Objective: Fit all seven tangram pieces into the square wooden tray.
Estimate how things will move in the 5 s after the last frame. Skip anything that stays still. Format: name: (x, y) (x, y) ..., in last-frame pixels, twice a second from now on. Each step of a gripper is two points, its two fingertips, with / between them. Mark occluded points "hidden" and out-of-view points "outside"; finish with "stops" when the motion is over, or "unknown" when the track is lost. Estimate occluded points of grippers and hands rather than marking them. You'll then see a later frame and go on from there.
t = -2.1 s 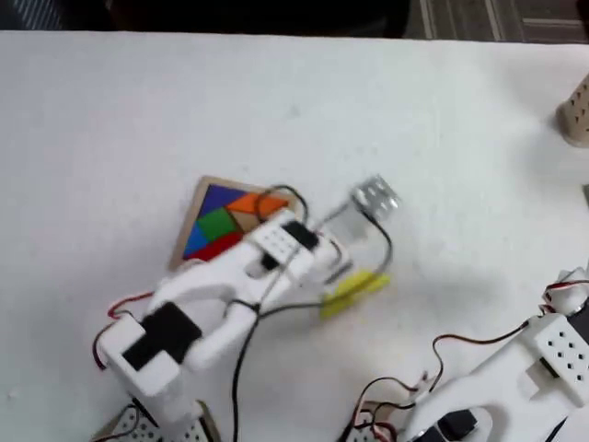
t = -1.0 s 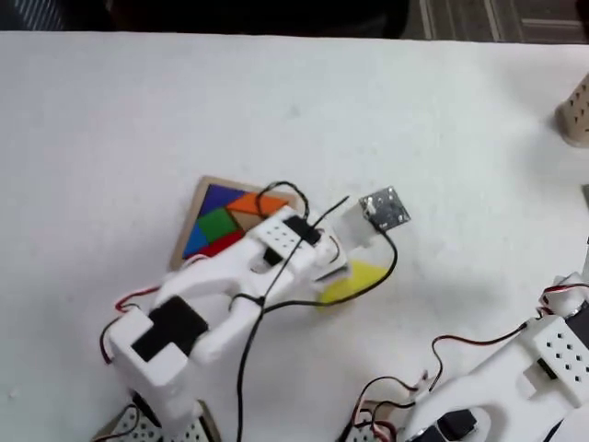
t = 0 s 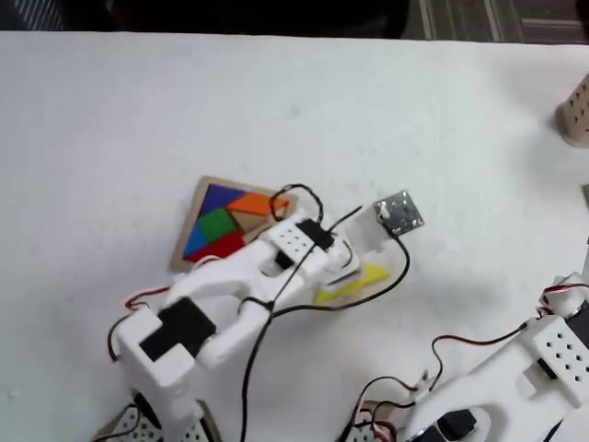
yellow triangle piece: (350, 279) (360, 263) (358, 274) (358, 274) (359, 257) (338, 223) (335, 218) (334, 214) (327, 206) (323, 204) (323, 203)
left gripper: (360, 278)/(331, 290) (354, 271)/(329, 280) (360, 277)/(329, 286) (364, 272)/(334, 278) (365, 261)/(339, 264) (349, 224)/(323, 230) (332, 216)/(312, 223) (323, 209)/(306, 220) (335, 202)/(313, 216) (322, 199)/(301, 212) (316, 198)/(297, 210)

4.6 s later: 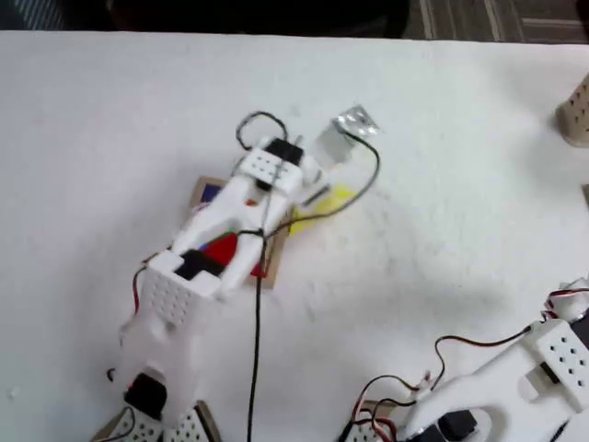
yellow triangle piece: (322, 203) (323, 203) (325, 202) (328, 197) (330, 192) (330, 192) (326, 211) (331, 218) (333, 212) (325, 209) (322, 208)
left gripper: (318, 198)/(298, 211) (315, 198)/(296, 210) (315, 198)/(297, 211) (322, 196)/(304, 211) (327, 194)/(310, 210) (329, 194)/(312, 211) (329, 215)/(310, 230) (331, 227)/(306, 250) (343, 202)/(321, 220) (331, 202)/(312, 214) (326, 202)/(309, 211)

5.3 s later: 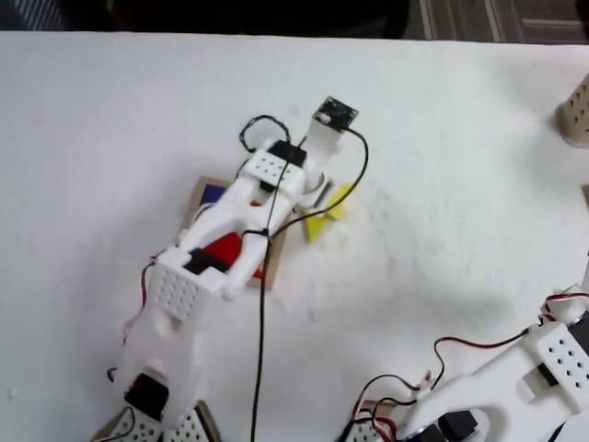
yellow triangle piece: (321, 207) (321, 204) (322, 205) (322, 206) (321, 205) (319, 206) (318, 212) (310, 223) (299, 238) (285, 258) (265, 278)
square wooden tangram tray: (235, 233) (235, 233) (235, 233) (235, 233) (235, 233) (235, 233) (235, 233) (226, 234) (218, 234) (209, 235) (203, 235)
left gripper: (326, 202)/(309, 211) (323, 194)/(307, 203) (323, 204)/(305, 215) (324, 213)/(303, 226) (327, 212)/(307, 224) (330, 203)/(313, 209) (328, 204)/(311, 206) (321, 212)/(304, 210) (311, 225)/(294, 220) (296, 247)/(279, 240) (276, 267)/(259, 260)
right gripper: (559, 309)/(549, 317) (559, 309)/(549, 317) (554, 308)/(544, 314) (550, 306)/(539, 312) (547, 304)/(536, 310) stops

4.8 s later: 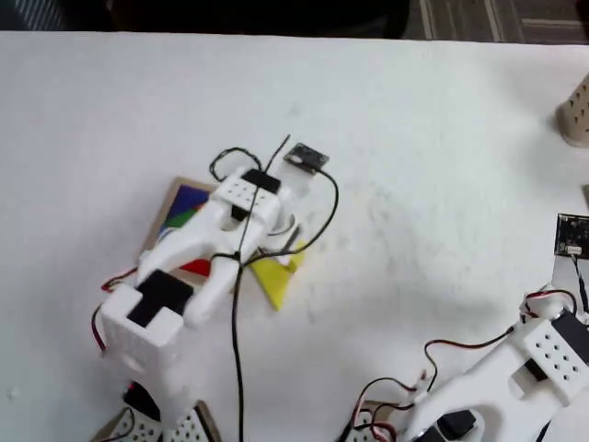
yellow triangle piece: (277, 270) (247, 291) (218, 313) (194, 323) (190, 317) stops
left gripper: (287, 261)/(271, 252) (259, 278)/(241, 270) (231, 295)/(212, 288) (199, 305)/(180, 302) (191, 279)/(172, 279) (150, 297)/(134, 295) (115, 306)/(101, 304) (85, 310)/(71, 308) (66, 312)/(53, 310) stops
right gripper: (543, 306)/(532, 311) (543, 306)/(532, 311) (543, 306)/(532, 311) (543, 306)/(532, 311) (543, 306)/(532, 311) (535, 301)/(524, 307) (424, 307)/(413, 318) (287, 316)/(277, 333) (202, 328)/(193, 349) (195, 336)/(187, 357) (194, 315)/(181, 335)

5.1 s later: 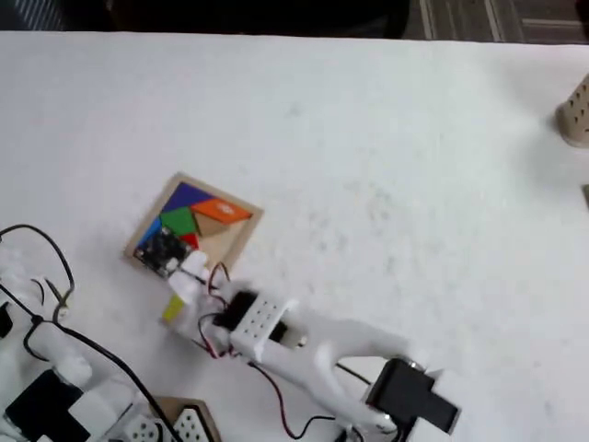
yellow triangle piece: (189, 314) (189, 313) (188, 299) (185, 276) (187, 259) (191, 254) (197, 251) (215, 254) (211, 254) (203, 256) (202, 258)
right gripper: (194, 310)/(180, 331) (193, 308)/(179, 330) (187, 309)/(175, 329) (189, 285)/(176, 302) (212, 248)/(201, 261) (207, 241)/(196, 254) (195, 241)/(184, 255) (220, 201)/(210, 210) (235, 227)/(225, 238) (218, 271)/(208, 285) (209, 247)/(198, 260)

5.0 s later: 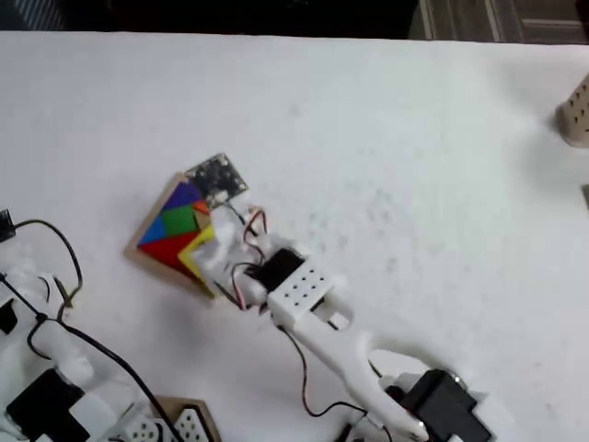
yellow triangle piece: (202, 258) (207, 253) (208, 253) (208, 252) (220, 243) (224, 235) (218, 239) (220, 243) (222, 245) (219, 250) (217, 255)
right gripper: (209, 247)/(198, 260) (185, 268)/(169, 285) (185, 267)/(170, 285) (186, 267)/(170, 285) (203, 243)/(191, 255) (250, 222)/(241, 231) (226, 253)/(215, 265) (214, 242)/(203, 253) (214, 227)/(203, 235) (211, 229)/(200, 238) (207, 235)/(196, 244)

